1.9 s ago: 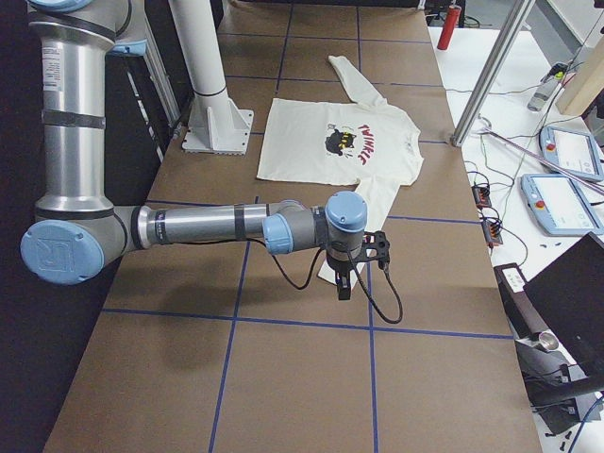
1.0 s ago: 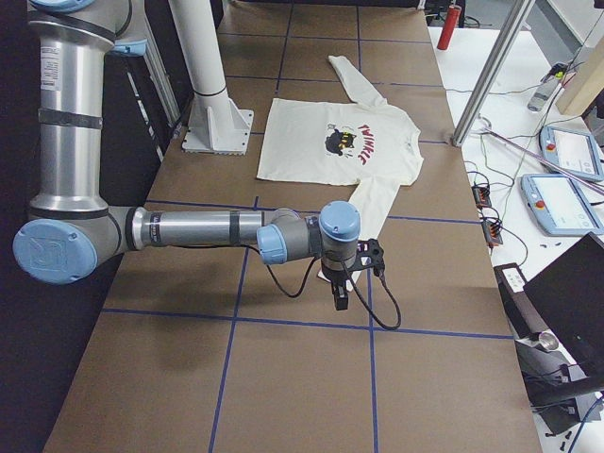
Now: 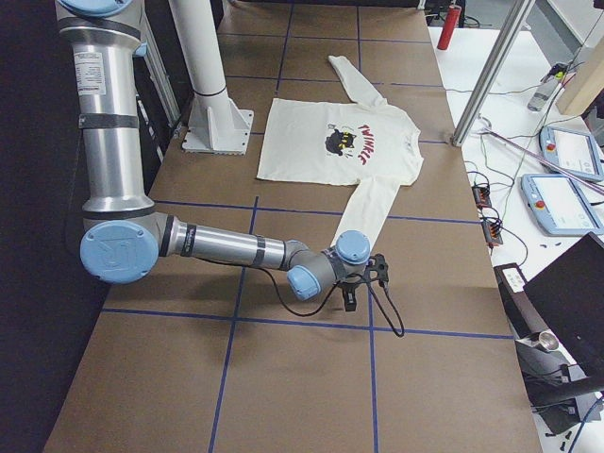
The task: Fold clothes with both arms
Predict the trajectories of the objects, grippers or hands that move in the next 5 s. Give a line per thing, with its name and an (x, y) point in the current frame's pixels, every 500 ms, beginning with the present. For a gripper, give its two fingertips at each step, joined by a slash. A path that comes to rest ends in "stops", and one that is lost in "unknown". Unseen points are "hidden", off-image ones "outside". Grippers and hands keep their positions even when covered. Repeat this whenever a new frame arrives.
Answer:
cream long-sleeve shirt: (347, 151) (347, 151) (347, 151) (347, 150) (346, 148) (345, 145) (344, 143) (343, 141) stops
robot's right gripper: (344, 278)/(348, 305) (348, 278)/(350, 302) (349, 285)/(350, 295) (353, 277)/(353, 279) (356, 252)/(356, 252) (368, 177)/(367, 177) (366, 105)/(366, 106) (357, 93)/(357, 94) (349, 92)/(349, 92) (350, 89)/(350, 89) (351, 83)/(351, 87)

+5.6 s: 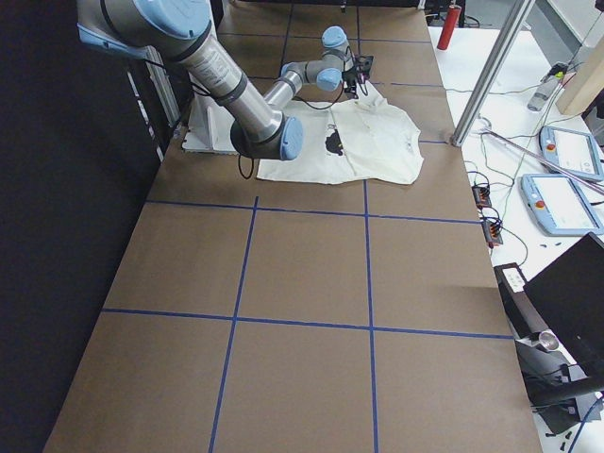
robot's left gripper: (350, 7)/(344, 14) (349, 36)/(345, 44) (346, 50)/(344, 57) (343, 56)/(342, 62) (342, 59)/(342, 61) (342, 61)/(342, 61) (354, 62)/(354, 62) (358, 86)/(358, 86) (335, 146)/(335, 146) (332, 166)/(332, 166) (338, 157)/(341, 160)
robot's right gripper: (361, 84)/(357, 98) (372, 112)/(368, 128) (373, 127)/(369, 145) (372, 130)/(368, 149) (372, 126)/(367, 149) (368, 128)/(363, 151) (365, 132)/(359, 156) (360, 150)/(356, 175) (361, 157)/(357, 183) stops

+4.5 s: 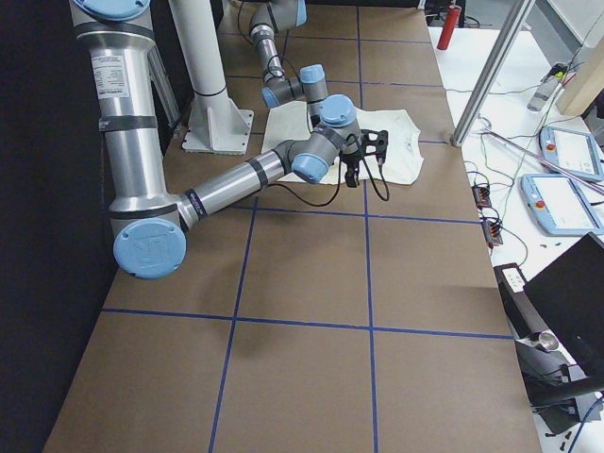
robot's left gripper: (332, 166)/(332, 166) (339, 157)/(341, 159) (343, 109)/(346, 112) (339, 81)/(338, 84) stops
robot's right gripper: (361, 158)/(357, 183) (358, 155)/(354, 181) (333, 146)/(325, 169) (300, 148)/(293, 168) (277, 162)/(270, 179) (269, 170)/(264, 179) (264, 175)/(263, 176) (263, 172)/(259, 181) (261, 172)/(257, 182) (259, 175)/(256, 181) (258, 178)/(257, 179)

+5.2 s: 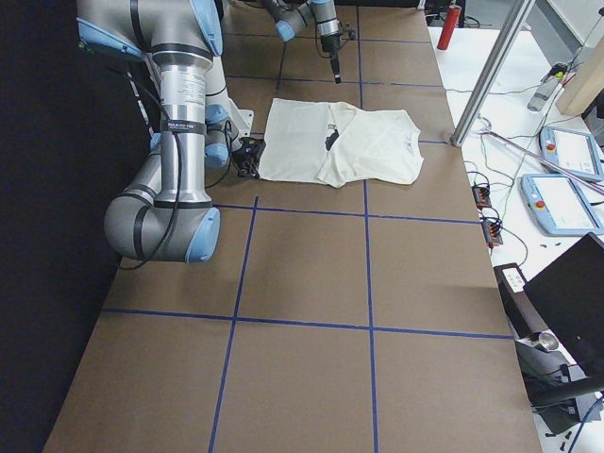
robot's left gripper: (339, 81)/(339, 84) (332, 78)/(334, 82) (302, 84)/(305, 89) (281, 92)/(284, 98) (277, 95)/(280, 101) (276, 96)/(279, 103) (275, 98)/(277, 103) (275, 101)/(276, 101) (273, 93)/(273, 93) (266, 82)/(266, 82) (306, 88)/(306, 88)
robot's right gripper: (258, 177)/(258, 177) (261, 169)/(261, 169) (261, 168)/(261, 168) (261, 168)/(261, 168) (261, 168)/(261, 168) (261, 168)/(261, 168) (261, 168)/(261, 168) (260, 168)/(260, 168) (257, 159)/(257, 159) (254, 151)/(254, 151) (291, 153)/(291, 153)

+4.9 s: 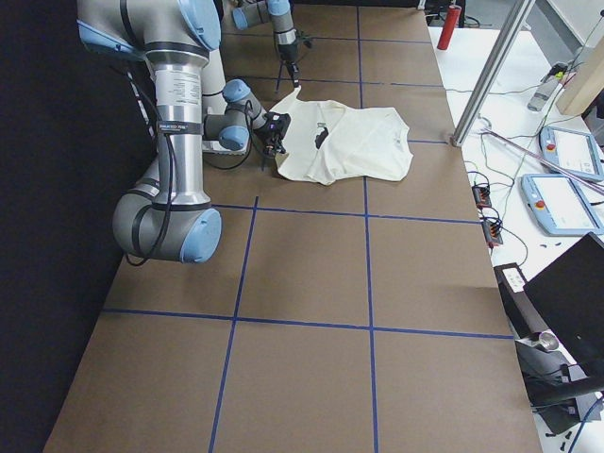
cream long-sleeve shirt: (342, 141) (353, 141) (364, 142) (366, 142) (368, 142) (368, 142) (368, 142) (368, 142) (368, 142) (367, 142) (361, 145)
robot's left gripper: (296, 87)/(297, 87) (347, 83)/(347, 83) (376, 89)/(376, 89) (382, 92)/(382, 92) (383, 94)/(383, 95) (382, 93)/(385, 95) (381, 88)/(384, 91) stops
robot's right gripper: (283, 152)/(283, 152) (333, 159)/(333, 159) (375, 163)/(375, 163) (397, 171)/(397, 171) (401, 174)/(401, 174) (396, 170)/(394, 174) (370, 160)/(362, 176) (346, 165)/(333, 181) (340, 168)/(328, 182) (338, 173)/(330, 182) (334, 175)/(333, 176)

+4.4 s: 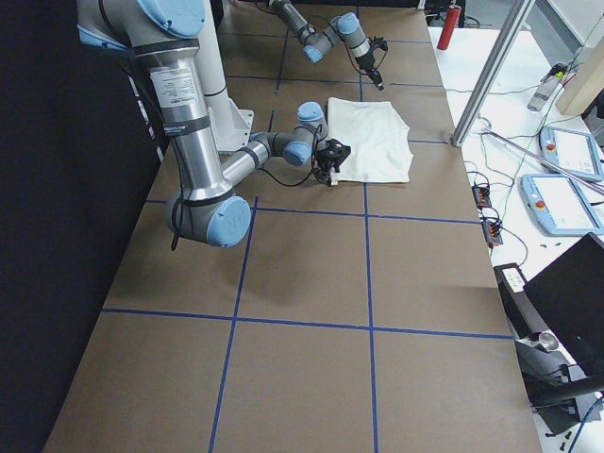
cream long-sleeve shirt: (368, 142) (362, 144) (357, 147) (338, 151) (317, 157) (309, 159) (310, 157) (312, 155) (315, 153) (329, 148) (344, 142)
robot's left gripper: (379, 87)/(382, 90) (379, 87)/(382, 90) (378, 86)/(382, 90) (367, 85)/(370, 87) (345, 88)/(348, 90) (326, 106)/(329, 109) (325, 110)/(328, 114) (326, 112)/(328, 114) (339, 107)/(339, 107) (376, 106)/(376, 106) (404, 106)/(404, 106)
robot's right gripper: (338, 172)/(330, 182) (335, 175)/(333, 178) (319, 168)/(318, 169) (262, 152)/(261, 153) (262, 144)/(253, 152) (298, 140)/(282, 157) (306, 139)/(290, 156) (307, 139)/(291, 156) (307, 138)/(291, 156) (314, 133)/(299, 151) (320, 122)/(305, 141)

